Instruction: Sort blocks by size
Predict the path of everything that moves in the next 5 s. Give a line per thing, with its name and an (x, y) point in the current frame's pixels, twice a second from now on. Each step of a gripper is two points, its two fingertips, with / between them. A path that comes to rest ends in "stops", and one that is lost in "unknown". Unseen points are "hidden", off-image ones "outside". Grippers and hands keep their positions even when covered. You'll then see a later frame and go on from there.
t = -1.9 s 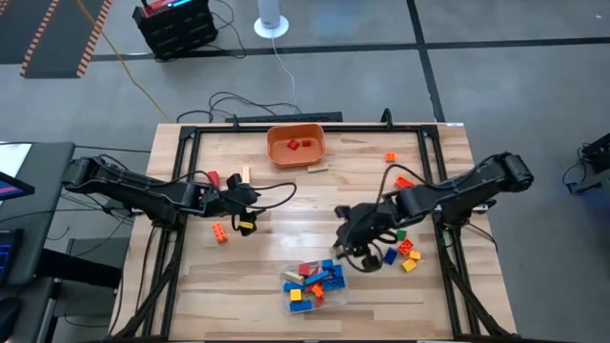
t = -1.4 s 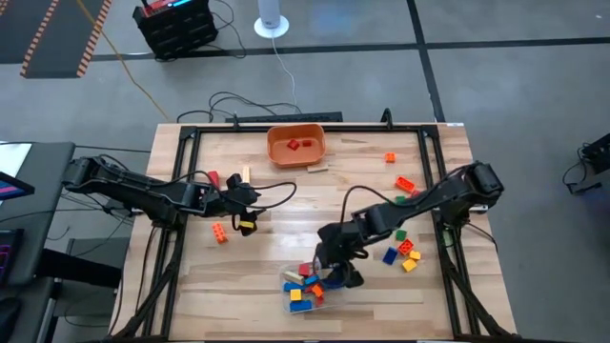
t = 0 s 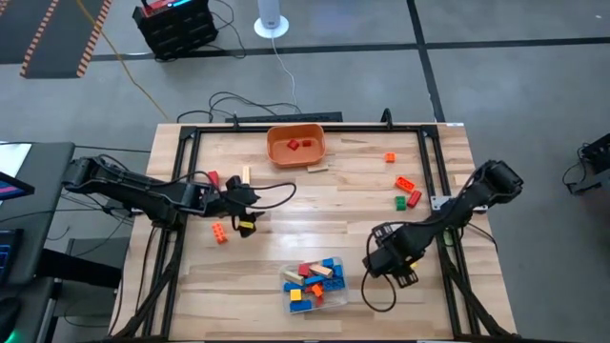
robot's left gripper: (261, 198)/(266, 211) (260, 196)/(265, 210) (260, 198)/(265, 211) (265, 188)/(270, 202) (269, 170)/(275, 184) (262, 170)/(268, 183) (242, 165)/(252, 173) (222, 170)/(233, 178) (205, 181)/(219, 183) (208, 178)/(221, 179) (225, 173)/(231, 175)
robot's right gripper: (393, 267)/(385, 250) (400, 259)/(385, 244) (394, 254)/(385, 247) (365, 217)/(361, 210) (315, 149)/(316, 140) (308, 149)/(310, 137) (312, 142)/(316, 127) (331, 161)/(336, 145) stops

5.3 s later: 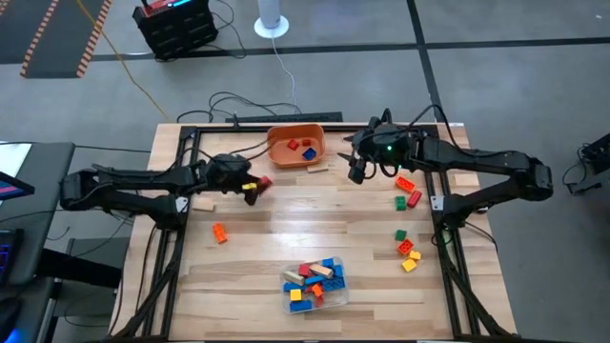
long red block: (262, 185) (283, 241) (298, 287) (295, 299) stops
small yellow cube: (415, 255) (415, 255) (415, 255) (415, 255) hidden hidden hidden hidden hidden (323, 201) (322, 198)
robot's left gripper: (263, 181)/(267, 185) (291, 242)/(291, 248) (299, 286)/(296, 296) (303, 246)/(299, 261) (302, 238)/(298, 252) (301, 231)/(298, 245) (299, 231)/(295, 245) (298, 231)/(295, 245) (313, 211)/(312, 225) (311, 183)/(313, 196) (320, 186)/(322, 197)
robot's right gripper: (339, 152)/(345, 138) (346, 178)/(352, 164) (371, 192)/(379, 178) (390, 235)/(396, 221) (410, 255)/(416, 241) (416, 260)/(421, 246) (416, 258)/(419, 247) (414, 254)/(416, 247) (356, 226)/(359, 219) (323, 208)/(325, 201) (320, 201)/(321, 193)

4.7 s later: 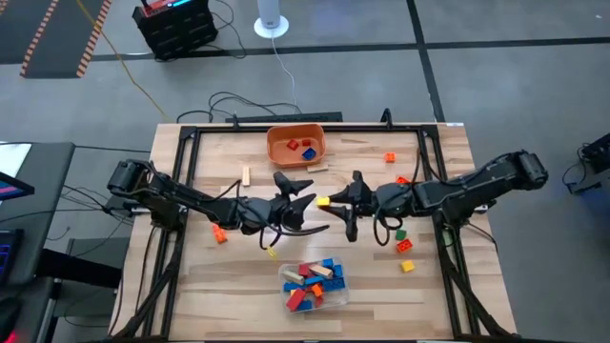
small yellow cube: (323, 201) (322, 196) (321, 196) hidden (310, 172) (286, 136) hidden (290, 158) stops
robot's left gripper: (312, 182)/(315, 194) (321, 181)/(324, 192) (327, 192)/(327, 200) (328, 198)/(328, 204) (316, 167)/(316, 175) (289, 132)/(291, 139) (286, 136)/(291, 151) (293, 151)/(296, 167) (290, 153)/(292, 169) (290, 153)/(292, 170) (290, 160)/(292, 177)
robot's right gripper: (322, 205)/(324, 198) (319, 200)/(321, 192) (319, 203)/(320, 195) (319, 209)/(319, 198) (347, 208)/(350, 195) (351, 216)/(356, 203) (377, 249)/(379, 236) (406, 280)/(405, 265) (408, 274)/(405, 259) (410, 268)/(408, 254) (400, 266)/(399, 257)

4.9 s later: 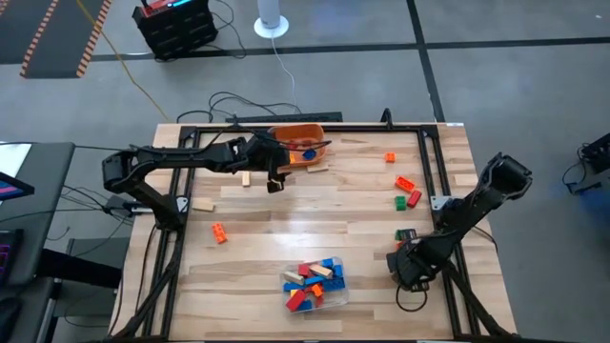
yellow block: hidden (350, 233) (322, 214) (320, 215) (320, 216) (320, 216) (319, 215) hidden (285, 147) hidden hidden
robot's left gripper: (289, 156)/(292, 172) (302, 183)/(298, 199) (317, 190)/(315, 205) (323, 207)/(319, 219) (324, 210)/(319, 221) (325, 212)/(322, 219) (324, 211)/(322, 218) (303, 155)/(303, 163) (288, 141)/(291, 150) (297, 136)/(302, 150) (297, 141)/(301, 154)
robot's right gripper: (403, 267)/(401, 257) (364, 246)/(365, 236) (320, 222)/(320, 211) (318, 223)/(318, 212) (318, 222)/(317, 212) (317, 220)/(317, 210) (324, 215)/(323, 201) (342, 224)/(344, 211) (363, 217)/(367, 204) (383, 170)/(394, 163) (381, 163)/(393, 158)

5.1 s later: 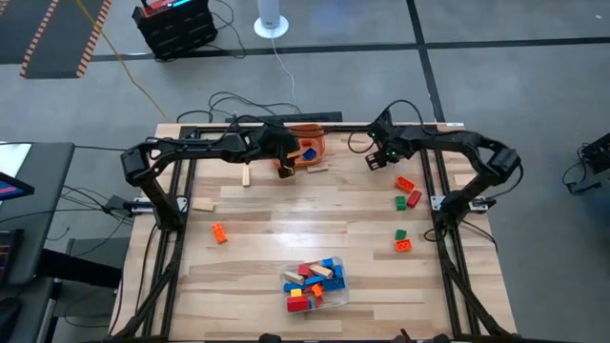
robot's left gripper: (297, 142)/(300, 155) (294, 143)/(297, 157) (292, 145)/(295, 158) (292, 145)/(295, 158) (291, 143)/(294, 157) (289, 146)/(292, 159) (288, 147)/(290, 160) (287, 148)/(289, 161) (286, 149)/(288, 162) (284, 150)/(287, 163) (278, 155)/(280, 168)
robot's right gripper: (381, 162)/(392, 157) (382, 158)/(393, 153) (383, 157)/(392, 148) (388, 159)/(394, 149) (387, 163)/(391, 153) (387, 163)/(389, 155) (383, 159)/(387, 152) (370, 158)/(385, 147) (373, 157)/(385, 148) (372, 158)/(381, 151) (367, 161)/(372, 156)

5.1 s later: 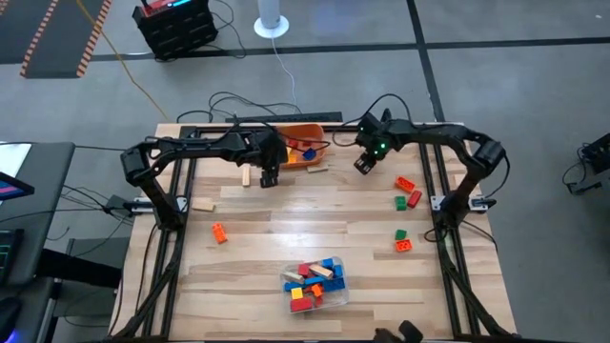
robot's left gripper: (277, 157)/(278, 170) (285, 147)/(287, 161) (283, 165)/(286, 179) (265, 174)/(269, 188) (261, 170)/(266, 184) (272, 183)/(274, 198) (276, 191)/(278, 205) (276, 195)/(278, 209) stops
robot's right gripper: (364, 163)/(369, 159) (335, 161)/(339, 155) (303, 153)/(305, 145) (293, 145)/(296, 135) (294, 150)/(298, 137) (335, 198)/(336, 185) (387, 199)/(394, 187) (397, 200)/(408, 191) (395, 202)/(406, 195) (391, 204)/(403, 198) (387, 204)/(393, 199)

